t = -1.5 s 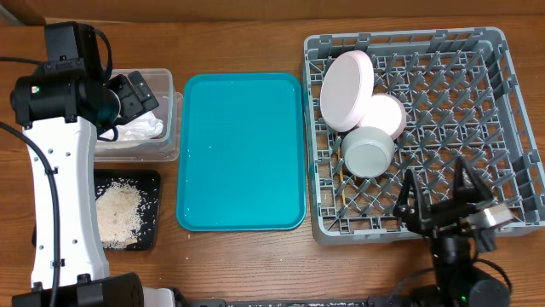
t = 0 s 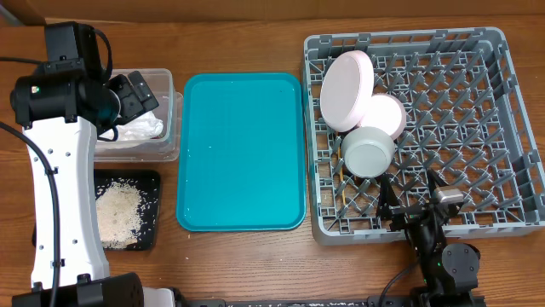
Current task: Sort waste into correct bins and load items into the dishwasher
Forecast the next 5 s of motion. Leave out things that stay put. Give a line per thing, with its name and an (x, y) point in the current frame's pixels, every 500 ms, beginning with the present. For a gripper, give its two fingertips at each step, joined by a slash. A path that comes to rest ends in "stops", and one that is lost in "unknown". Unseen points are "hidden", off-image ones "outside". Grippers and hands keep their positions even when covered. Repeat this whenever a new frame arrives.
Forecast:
robot's left gripper: (104, 126)/(147, 100) (104, 126)/(147, 100) (108, 122)/(157, 97) (120, 192)/(173, 177) (139, 192)/(183, 182) (141, 174)/(181, 168) (147, 182)/(191, 179) stops

